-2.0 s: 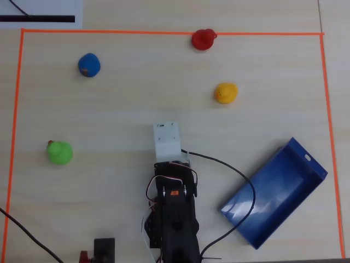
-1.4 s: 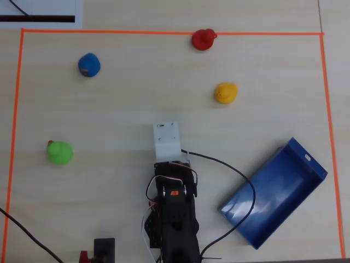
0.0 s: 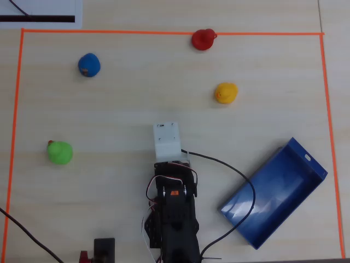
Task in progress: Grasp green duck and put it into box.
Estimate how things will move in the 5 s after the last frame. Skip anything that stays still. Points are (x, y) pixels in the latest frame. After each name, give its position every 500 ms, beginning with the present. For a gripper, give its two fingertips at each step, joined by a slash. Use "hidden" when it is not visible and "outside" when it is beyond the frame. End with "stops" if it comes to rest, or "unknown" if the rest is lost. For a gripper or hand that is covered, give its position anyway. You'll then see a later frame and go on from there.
gripper: (171, 163)/(170, 163) (171, 163)/(169, 163) (170, 163)/(170, 163) (161, 136)/(161, 136) (118, 107)/(117, 107) (66, 121)/(60, 126) (66, 149)/(52, 164) (58, 146)/(42, 161) (58, 137)/(42, 151) (60, 140)/(43, 153) (55, 138)/(49, 143)

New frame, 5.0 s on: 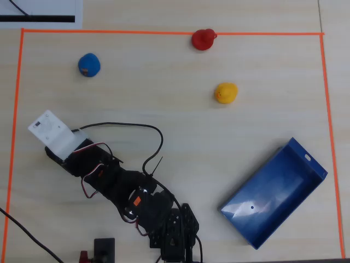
gripper: (55, 138)/(49, 143) (54, 129)/(50, 132) (128, 68)/(122, 68) (309, 135)/(306, 131) (301, 205)/(299, 200) (297, 191)/(295, 186) (290, 192)/(287, 187) (291, 190)/(286, 180) (278, 141)/(273, 133) (177, 145)/(177, 145) (171, 164)/(171, 164)

